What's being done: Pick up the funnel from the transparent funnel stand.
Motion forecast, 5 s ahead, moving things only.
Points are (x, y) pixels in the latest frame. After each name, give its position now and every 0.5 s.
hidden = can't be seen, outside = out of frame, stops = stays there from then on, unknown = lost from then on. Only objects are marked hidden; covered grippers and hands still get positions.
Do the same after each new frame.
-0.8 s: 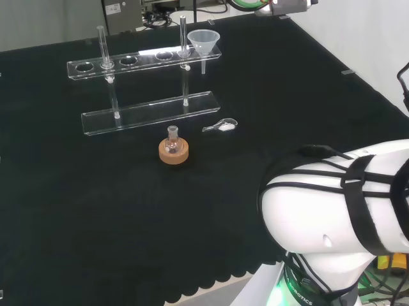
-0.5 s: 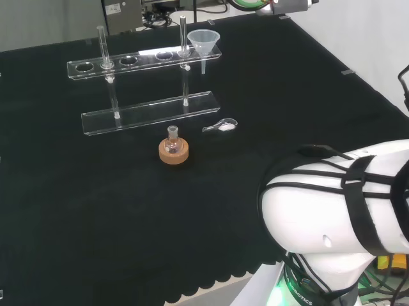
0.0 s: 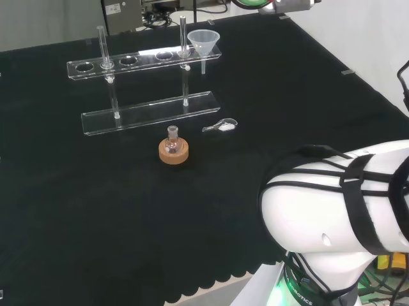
robot's hand: outside outside outside outside outside outside (212, 8) (206, 12) (203, 18) (201, 26) (200, 30)

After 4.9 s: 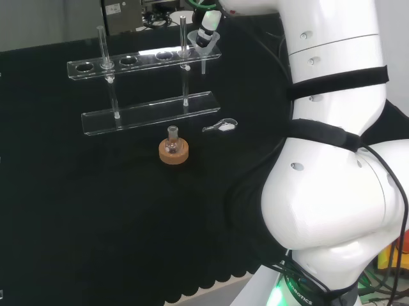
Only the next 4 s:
translucent plastic funnel: (204, 46) (204, 46) (204, 46) (204, 46) (204, 47) (205, 48) (206, 45) (206, 36) (207, 22)
robot's hand: (200, 29) (199, 33) (197, 35) (197, 37) (202, 38) (205, 39) (202, 37) (205, 30) (206, 15)

